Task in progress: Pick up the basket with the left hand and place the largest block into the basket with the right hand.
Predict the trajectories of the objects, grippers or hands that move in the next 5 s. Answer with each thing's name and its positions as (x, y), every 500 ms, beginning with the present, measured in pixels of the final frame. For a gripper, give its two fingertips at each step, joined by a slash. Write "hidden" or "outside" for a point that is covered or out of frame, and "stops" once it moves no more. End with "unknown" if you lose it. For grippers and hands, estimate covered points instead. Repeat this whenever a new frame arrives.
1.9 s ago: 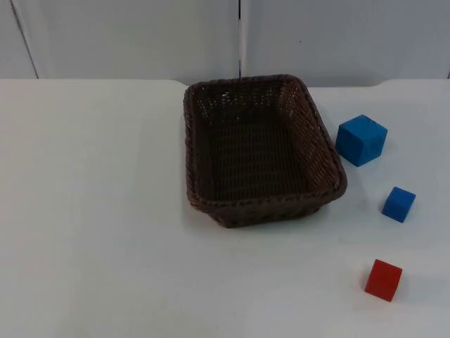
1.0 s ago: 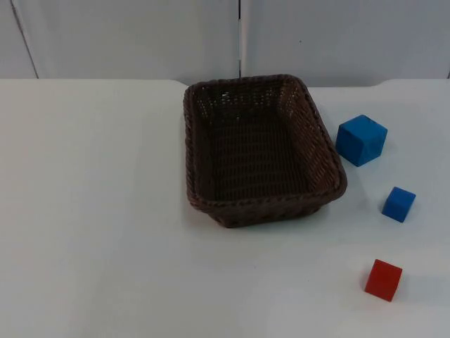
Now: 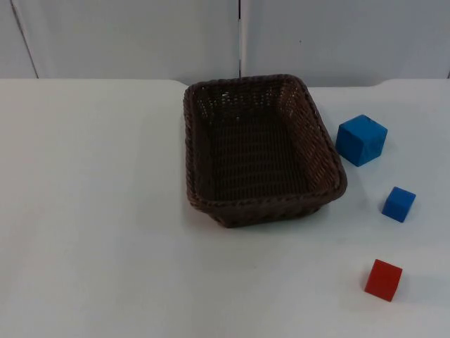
dark brown wicker basket: (261, 150) (261, 150) (261, 150) (261, 150) (261, 150) (261, 150) (261, 150) (261, 150) (260, 151) (255, 142) (237, 112)
robot's left gripper: outside outside outside/(24, 41) outside/(58, 69) (87, 83)/(148, 80) (130, 103)/(186, 97) (159, 122)/(212, 111) (178, 152)/(228, 139) (184, 159)/(225, 148) (201, 147)/(209, 145) (183, 103)/(191, 100)

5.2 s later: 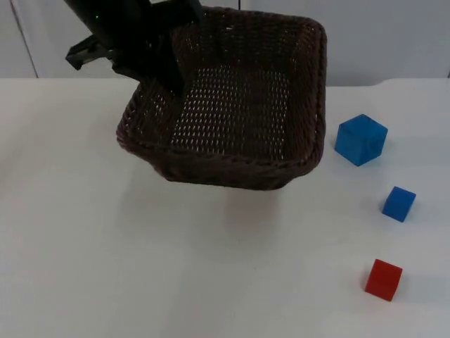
dark brown wicker basket: (228, 100) (177, 144) (166, 168) (155, 192) (151, 201) stops
robot's left gripper: (172, 91)/(180, 88) (115, 130)/(124, 127) (87, 180)/(97, 178) stops
robot's right gripper: outside outside outside outside outside outside outside outside outside (379, 46)/(428, 29) (351, 95)/(396, 77)

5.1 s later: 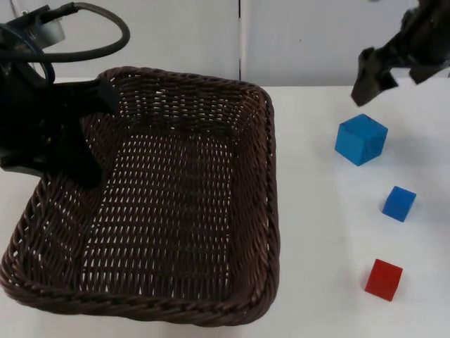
large blue cube: (361, 140) (362, 138) (363, 135) (379, 81) (413, 19) (437, 2) (347, 0) (250, 12) (232, 70) (214, 128) (205, 163)
robot's right gripper: (347, 103)/(391, 86) (322, 143)/(362, 128) (330, 152)/(353, 143) (345, 90)/(368, 81) (379, 23)/(403, 15) outside outside outside (175, 96)/(204, 82) (161, 160)/(188, 147) (150, 155)/(195, 130)

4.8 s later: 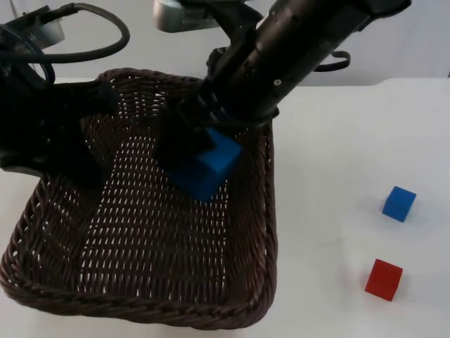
dark brown wicker basket: (150, 201) (150, 201) (146, 205) (138, 236) (144, 259) (161, 276) stops
large blue cube: (204, 163) (207, 164) (208, 170) (202, 201) (207, 228) (220, 252) (217, 255) stops
robot's left gripper: (87, 181)/(97, 178) (87, 181)/(97, 179) (85, 186)/(95, 184) (76, 208)/(86, 206) (96, 259)/(106, 258) (101, 276)/(110, 275) (64, 274)/(122, 271) (29, 148)/(102, 144) outside/(14, 42) outside outside
robot's right gripper: (153, 166)/(194, 145) (154, 82)/(202, 55) (213, 45)/(262, 11) (327, 55)/(376, 8) (386, 26)/outside (390, 35)/outside (390, 35)/outside (389, 32)/outside outside outside outside

